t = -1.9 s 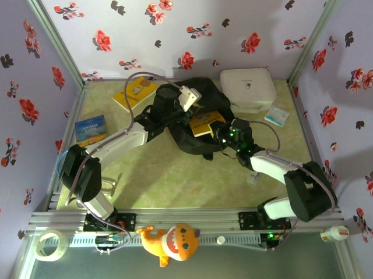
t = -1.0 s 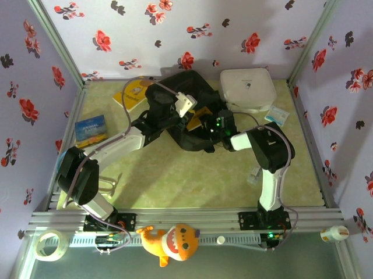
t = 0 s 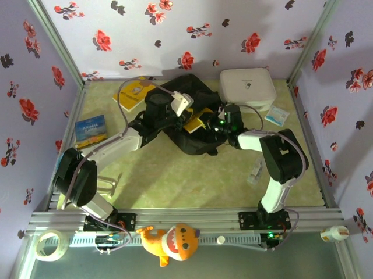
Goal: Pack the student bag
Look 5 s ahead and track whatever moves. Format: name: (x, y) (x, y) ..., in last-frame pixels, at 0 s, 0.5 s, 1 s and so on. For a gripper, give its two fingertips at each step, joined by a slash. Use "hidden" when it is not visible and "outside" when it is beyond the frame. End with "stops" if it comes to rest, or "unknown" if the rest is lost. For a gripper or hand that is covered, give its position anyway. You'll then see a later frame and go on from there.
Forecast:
yellow book: (135, 94) (135, 94) (135, 94) (135, 94) (135, 94) (135, 94) (132, 102) (131, 119) (140, 137) stops
robot's left gripper: (192, 109)/(192, 110) (190, 110)/(190, 111) (187, 112)/(191, 116) (148, 100)/(166, 101) (128, 102)/(144, 96) (130, 102)/(144, 97) (128, 111)/(143, 105) (136, 130)/(150, 124) (151, 145)/(166, 139) (123, 150)/(139, 139) (126, 153)/(137, 144)
robot's right gripper: (199, 118)/(199, 119) (202, 115)/(206, 121) (222, 112)/(232, 123) (225, 117)/(237, 128) (224, 117)/(236, 128) (221, 119)/(233, 130) (221, 119)/(233, 130) (221, 119)/(233, 130) (206, 121)/(219, 130) (160, 131)/(172, 131) (156, 140)/(162, 139)

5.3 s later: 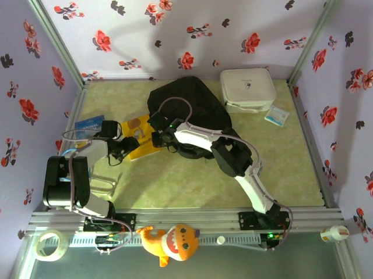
yellow book: (141, 137) (141, 137) (142, 134) (142, 131) (142, 109) (158, 87) (168, 83) (170, 85) (186, 90) (220, 101) (241, 112)
robot's left gripper: (128, 153)/(137, 146) (130, 154)/(139, 146) (134, 145)/(140, 139) (138, 143)/(139, 142) (134, 120)/(135, 119) (159, 97)/(159, 96) (167, 96)/(167, 95) (168, 99)/(169, 98) (165, 109)/(173, 100) (173, 121)/(189, 126) (199, 136)/(208, 149)
robot's right gripper: (157, 143)/(162, 142) (157, 144)/(162, 143) (159, 142)/(163, 142) (159, 142)/(163, 141) (164, 116)/(176, 121) (179, 107)/(184, 120) (181, 100)/(181, 113) (178, 94)/(177, 103) (190, 102)/(190, 103) (224, 108)/(225, 109) (241, 121)/(242, 123)

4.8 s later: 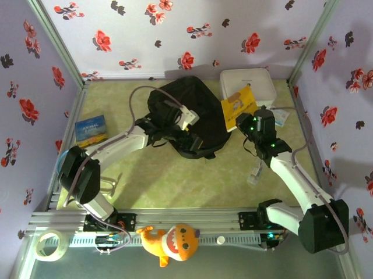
yellow book: (240, 109) (241, 116) (241, 120) (243, 120) (246, 121) (244, 125) (224, 128) (206, 124) (197, 117) (194, 114) hidden
robot's left gripper: (188, 130)/(200, 141) (202, 140)/(207, 150) (203, 142)/(205, 146) (202, 139)/(203, 140) (198, 128)/(199, 128) (194, 109)/(194, 109) (195, 108)/(195, 108) (195, 108)/(196, 109) (195, 108)/(195, 108) (194, 109)/(194, 109) (186, 111)/(196, 116)
robot's right gripper: (239, 117)/(241, 118) (242, 123)/(243, 125) (242, 127)/(243, 128) (243, 127)/(244, 128) (249, 129)/(251, 131) (245, 133)/(246, 135) (229, 133)/(230, 135) (212, 131)/(213, 132) (205, 121)/(206, 123) (205, 119)/(208, 125) (229, 112)/(238, 124)

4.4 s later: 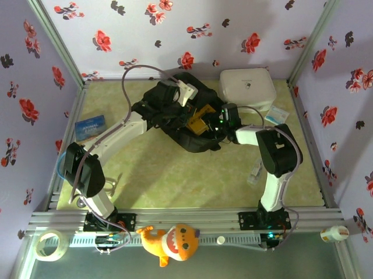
blue Animal Farm book: (92, 137) (92, 137) (92, 137) (94, 136) (97, 136) (107, 136) (132, 140) (132, 140) (134, 139) (136, 138) (138, 136)
robot's left gripper: (194, 109)/(195, 109) (189, 109)/(197, 113) (141, 118)/(159, 116) (98, 137)/(115, 126) (103, 136)/(120, 128) (119, 135)/(134, 126) (139, 138)/(154, 128) (114, 150)/(128, 136) (117, 154)/(131, 142) (120, 153)/(132, 142) (127, 145)/(133, 137)
robot's right gripper: (202, 119)/(204, 123) (225, 111)/(233, 123) (231, 117)/(244, 129) (218, 121)/(233, 132) (216, 117)/(230, 128) (216, 117)/(230, 128) (205, 120)/(221, 128) (153, 136)/(167, 135) (145, 143)/(154, 142) (146, 147)/(153, 146) (149, 146)/(154, 145)

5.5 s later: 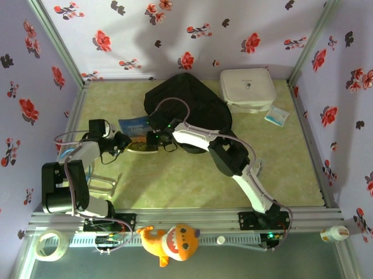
blue Animal Farm book: (139, 134) (131, 113) (156, 97) (164, 93) (167, 92) (174, 94) (218, 97) (236, 103) (247, 111) (256, 118) (251, 125)
robot's left gripper: (130, 143)/(132, 142) (125, 122)/(126, 121) (151, 105)/(152, 104) (161, 105)/(162, 104) (163, 103)/(163, 102) (162, 109)/(164, 104) (173, 117)/(189, 118) (200, 134)/(210, 144) (202, 137)/(207, 144) (203, 136)/(203, 137) (194, 116)/(194, 117)
robot's right gripper: (150, 143)/(156, 143) (160, 120)/(171, 123) (177, 109)/(184, 119) (175, 102)/(177, 113) (172, 102)/(173, 111) (179, 105)/(179, 106) (219, 107)/(221, 107) (250, 122)/(251, 123) (252, 125)/(253, 126) (254, 129)/(255, 130) (251, 136)/(253, 137)

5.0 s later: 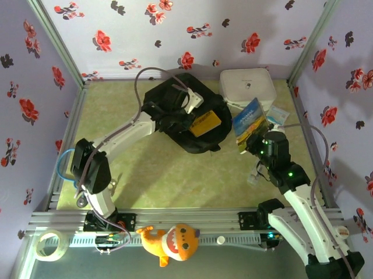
black backpack: (187, 112) (187, 112) (187, 112) (187, 112) (187, 112) (187, 112) (187, 112) (187, 112) (187, 112) (184, 112) (174, 112)
blue Animal Farm book: (251, 125) (228, 130) (216, 123) (202, 116) hidden hidden hidden hidden hidden hidden hidden
robot's left gripper: (194, 116)/(194, 116) (195, 115)/(196, 115) (196, 117)/(196, 117) (196, 117)/(196, 117) (196, 117)/(196, 117) (195, 117)/(199, 119) (165, 115)/(178, 115) (156, 129)/(161, 123) (159, 121)/(161, 117) (158, 117)/(158, 117) (150, 117)/(150, 117)
robot's right gripper: (251, 137)/(252, 137) (232, 139)/(233, 140) (220, 132)/(221, 133) (208, 122)/(209, 123) (202, 117)/(204, 121) (217, 113)/(222, 124) (233, 118)/(244, 130) (230, 122)/(242, 133) (222, 126)/(235, 136) (209, 140)/(219, 146) (201, 130)/(210, 133)

